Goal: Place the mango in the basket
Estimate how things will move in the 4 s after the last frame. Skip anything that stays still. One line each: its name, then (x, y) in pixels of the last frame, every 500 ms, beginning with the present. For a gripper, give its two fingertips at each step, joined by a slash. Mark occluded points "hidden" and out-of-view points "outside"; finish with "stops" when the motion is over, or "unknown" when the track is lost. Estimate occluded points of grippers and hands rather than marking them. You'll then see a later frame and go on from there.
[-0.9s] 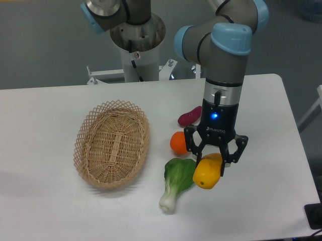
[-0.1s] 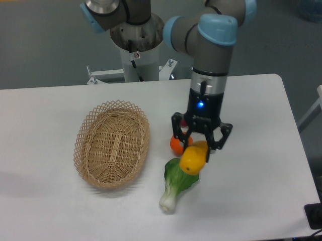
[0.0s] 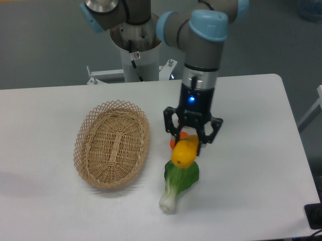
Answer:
yellow mango: (185, 151) (142, 144) (114, 137) (108, 131) stops
gripper: (198, 154)/(181, 149) (152, 145)/(138, 140) (120, 141)/(109, 134) (112, 135)/(102, 128) (112, 136)/(100, 126) (116, 139)/(97, 126) (155, 144)/(129, 135) (202, 134)/(174, 125) (232, 115)/(205, 102)

